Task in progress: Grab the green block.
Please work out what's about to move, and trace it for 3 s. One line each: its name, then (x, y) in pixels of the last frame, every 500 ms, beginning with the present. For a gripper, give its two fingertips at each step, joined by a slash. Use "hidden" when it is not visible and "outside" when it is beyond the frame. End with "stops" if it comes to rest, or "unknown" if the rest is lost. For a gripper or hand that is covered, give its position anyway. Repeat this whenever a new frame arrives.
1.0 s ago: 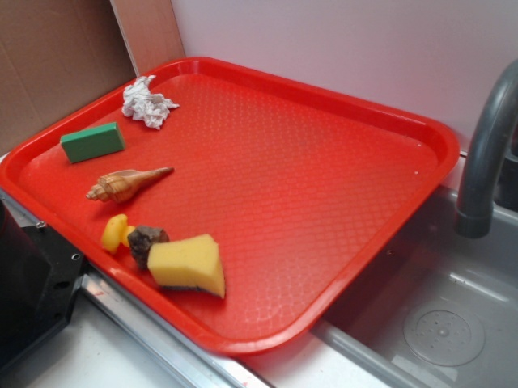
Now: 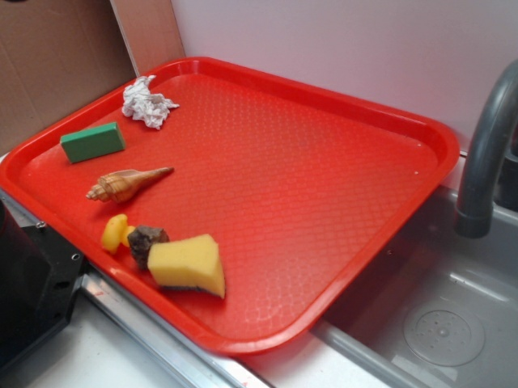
robot's right gripper: outside (67, 23)/(78, 41) (75, 56)/(74, 84) (84, 93)/(83, 119) (99, 121)/(99, 151) (109, 136)/(110, 160) (103, 122)/(106, 138)

